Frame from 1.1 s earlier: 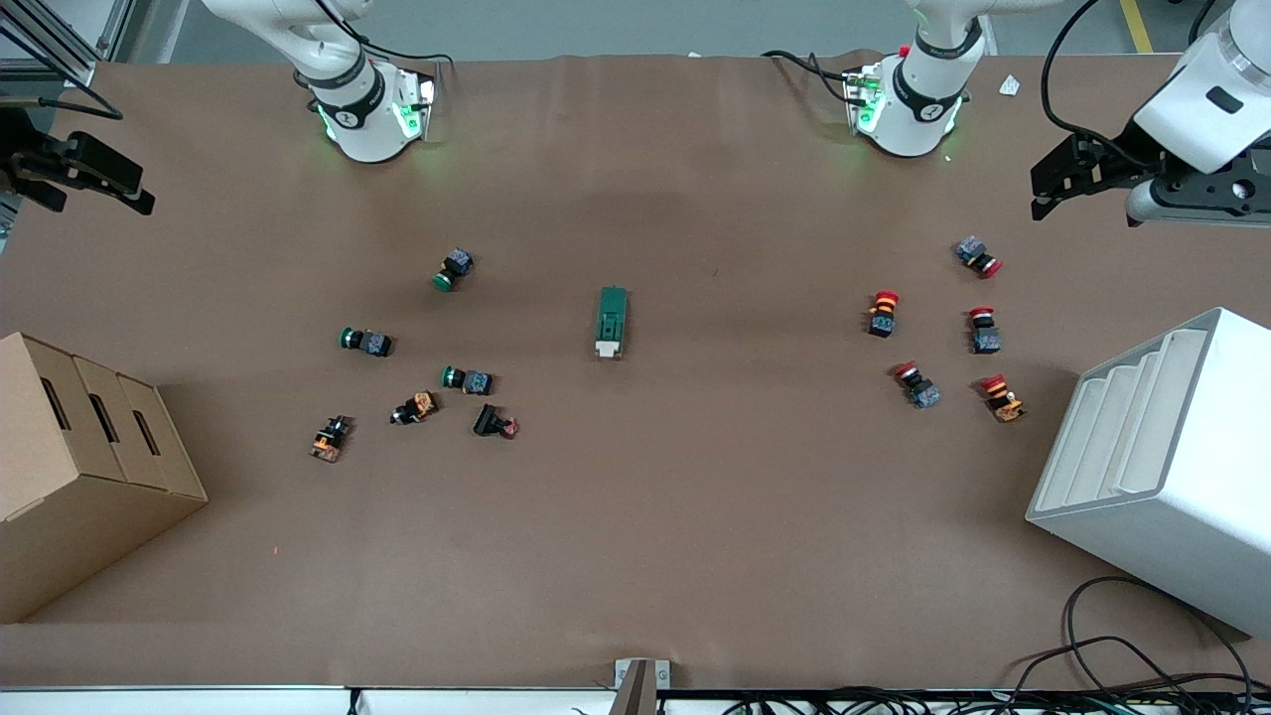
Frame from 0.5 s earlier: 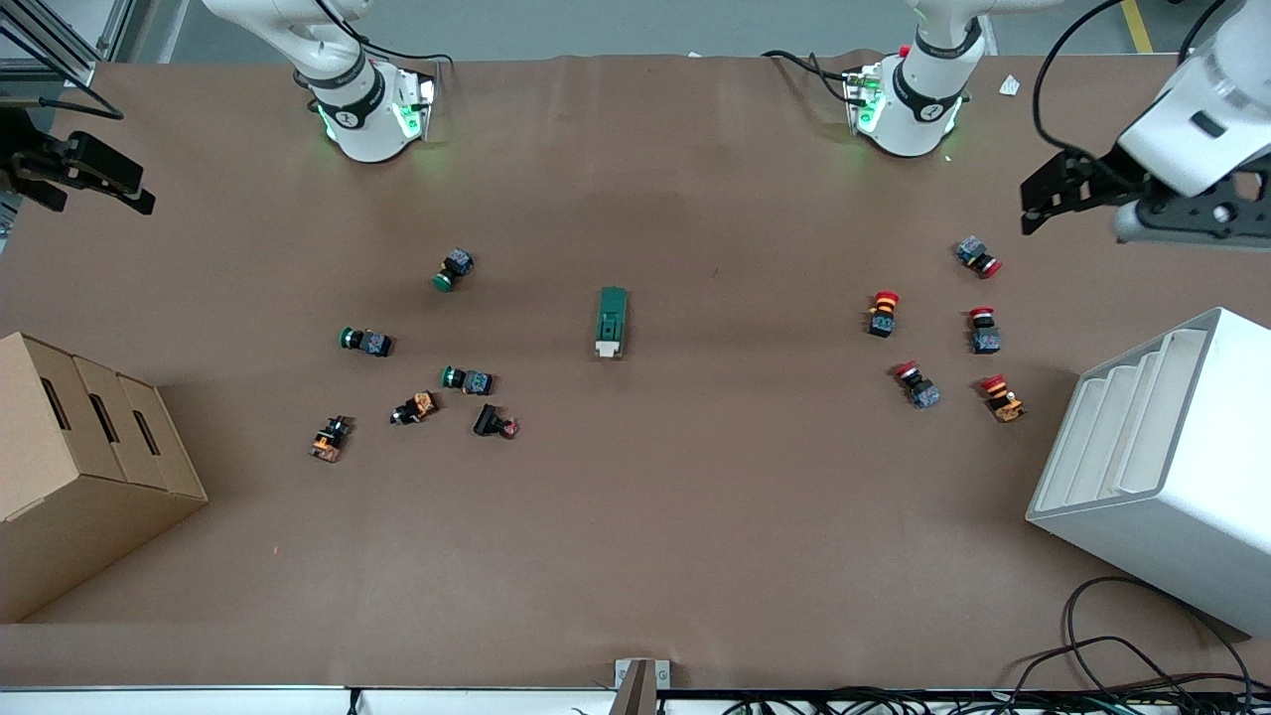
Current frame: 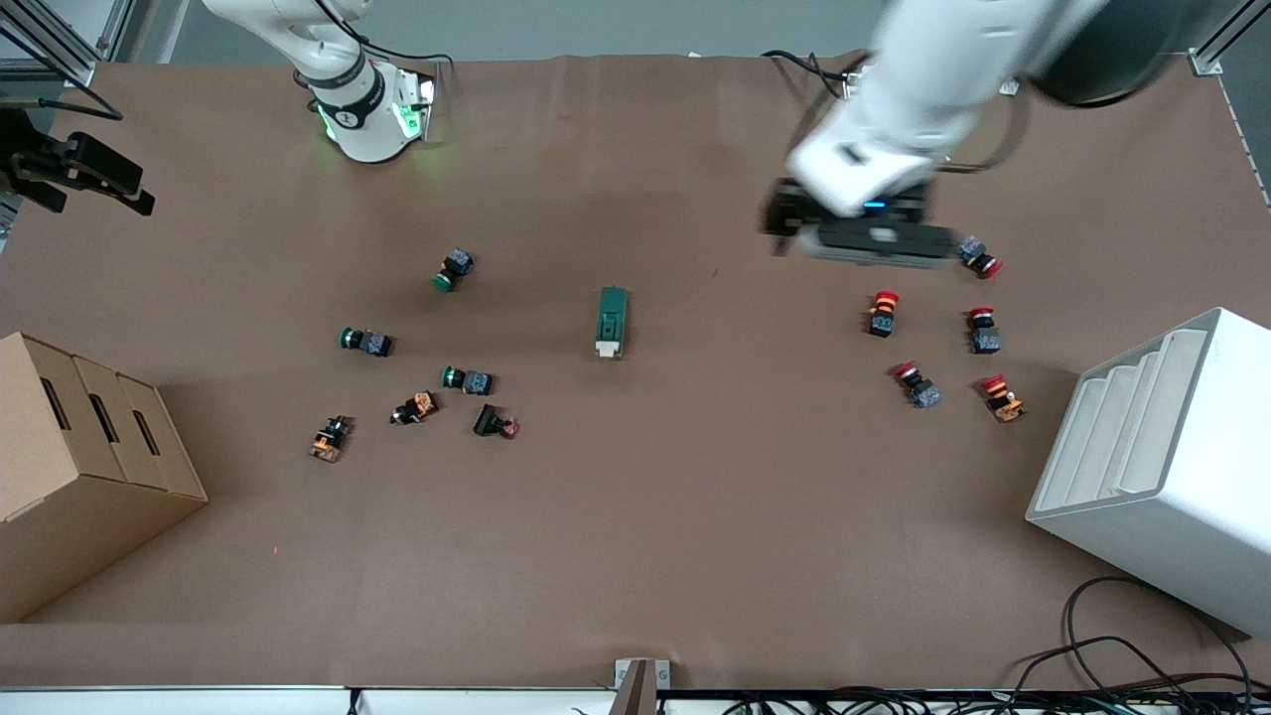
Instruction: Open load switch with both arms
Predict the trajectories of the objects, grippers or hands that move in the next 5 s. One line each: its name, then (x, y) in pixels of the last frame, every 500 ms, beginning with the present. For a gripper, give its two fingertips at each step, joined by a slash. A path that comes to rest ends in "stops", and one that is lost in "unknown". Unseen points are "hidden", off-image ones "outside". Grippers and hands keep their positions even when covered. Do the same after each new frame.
robot's left gripper: (782, 250)/(861, 258) (639, 273)/(707, 277) (576, 273)/(635, 269) (570, 297)/(622, 288) (589, 306)/(638, 298) (585, 308)/(634, 304) stops
robot's right gripper: (69, 207)/(150, 209) (76, 215)/(155, 217) (122, 276)/(194, 279) (168, 308)/(235, 318) (375, 312)/(420, 356) (502, 345)/(522, 399) (580, 342)/(592, 393) (592, 313)/(607, 362) (594, 298)/(609, 347) (598, 272)/(616, 321) (598, 261)/(616, 309)

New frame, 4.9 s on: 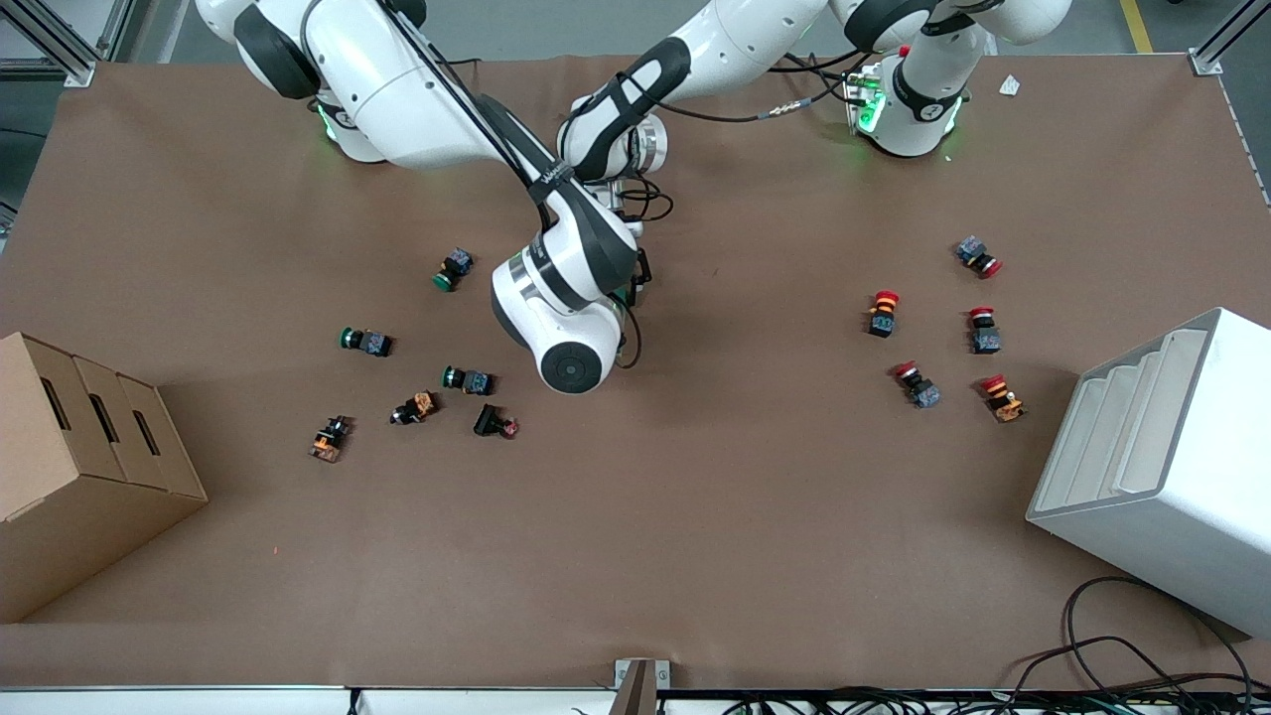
robot's left gripper: (584, 312)/(631, 308) (584, 312)/(631, 308) (584, 312)/(631, 308) (583, 312)/(631, 308) (576, 307)/(625, 297) (588, 314)/(644, 298) (661, 347)/(725, 326) (834, 349)/(909, 330) (976, 295)/(1063, 291) (1033, 247)/(1117, 248) (1043, 236)/(1130, 239)
robot's right gripper: (598, 264)/(616, 313) (595, 257)/(612, 303) (592, 259)/(610, 305) (519, 318)/(551, 364) (403, 373)/(457, 404) (261, 390)/(325, 403) (174, 377)/(244, 380) (151, 363)/(223, 368) (122, 347)/(196, 354) (118, 341)/(193, 347) (135, 321)/(208, 325)

